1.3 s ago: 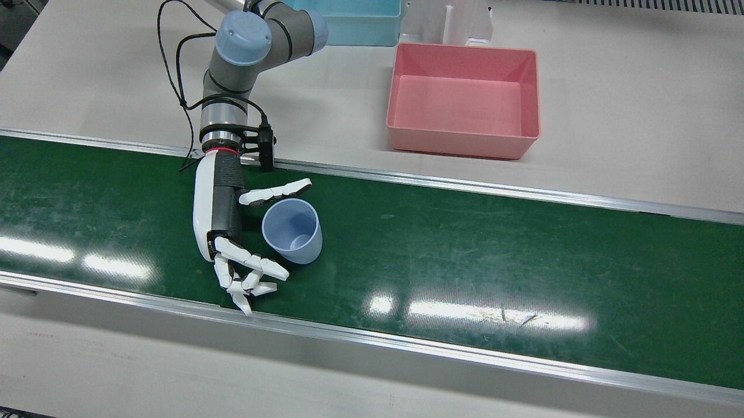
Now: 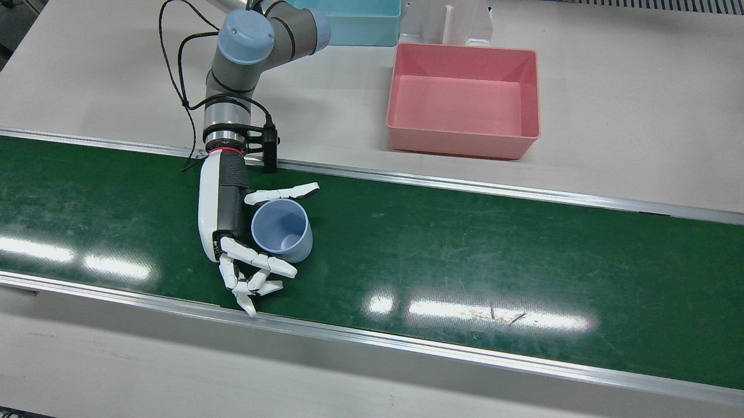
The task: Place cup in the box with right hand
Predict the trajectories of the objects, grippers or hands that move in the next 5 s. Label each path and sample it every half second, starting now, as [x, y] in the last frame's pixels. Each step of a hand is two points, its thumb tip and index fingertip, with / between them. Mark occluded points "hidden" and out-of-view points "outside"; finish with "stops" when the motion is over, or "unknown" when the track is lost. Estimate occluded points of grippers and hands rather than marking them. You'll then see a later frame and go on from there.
blue plastic cup: [282, 230] [282, 230] [309, 203] [356, 157] [387, 116] [416, 76] [422, 58] [421, 48] [421, 43] [420, 47] [426, 56]
white robot hand: [317, 186]/[295, 274] [321, 196]/[299, 267] [337, 177]/[331, 230] [361, 138]/[382, 171] [389, 97]/[416, 125] [419, 55]/[448, 80] [425, 37]/[454, 62] [424, 26]/[452, 52] [423, 20]/[451, 47] [423, 22]/[451, 50] [429, 31]/[457, 60]

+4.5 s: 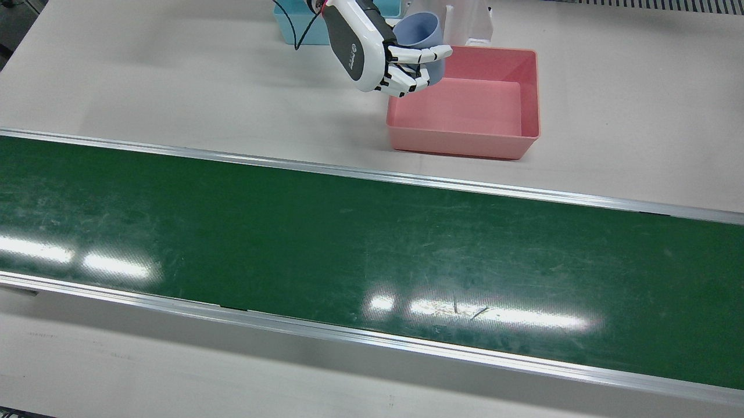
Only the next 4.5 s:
blue plastic cup: [420, 48] [426, 57] [433, 66] [437, 75] [431, 89] [423, 95] [414, 81] stops
white robot hand: [423, 22]/[451, 50] [429, 31]/[457, 60] [435, 40]/[462, 70] [440, 45]/[468, 80] [446, 24]/[472, 85] [437, 15]/[461, 80] [382, 46]/[405, 49] [262, 89]/[285, 97] [142, 132]/[165, 145] [46, 166]/[69, 183]

